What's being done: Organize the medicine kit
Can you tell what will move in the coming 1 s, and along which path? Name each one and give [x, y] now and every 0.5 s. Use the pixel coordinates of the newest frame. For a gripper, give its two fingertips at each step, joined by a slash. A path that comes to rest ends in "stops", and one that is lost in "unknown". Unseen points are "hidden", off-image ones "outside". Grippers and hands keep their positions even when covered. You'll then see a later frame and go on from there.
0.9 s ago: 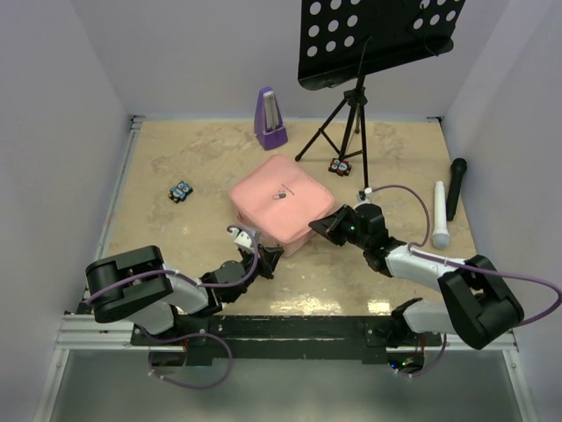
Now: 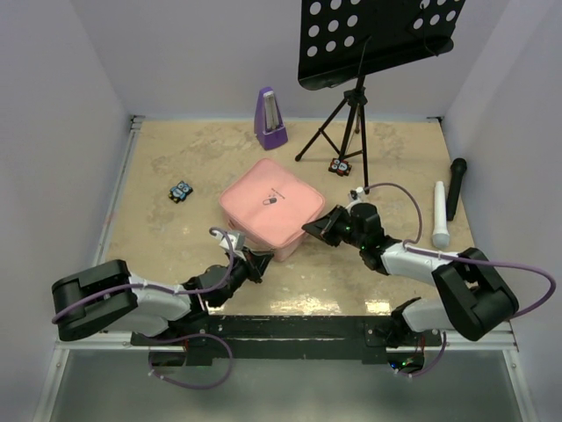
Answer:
robot's left gripper: [272, 251]/[272, 251] [264, 249]/[268, 249] [243, 250]/[259, 252]
robot's right gripper: [306, 227]/[306, 227] [306, 226]/[308, 227] [306, 218]/[319, 221]

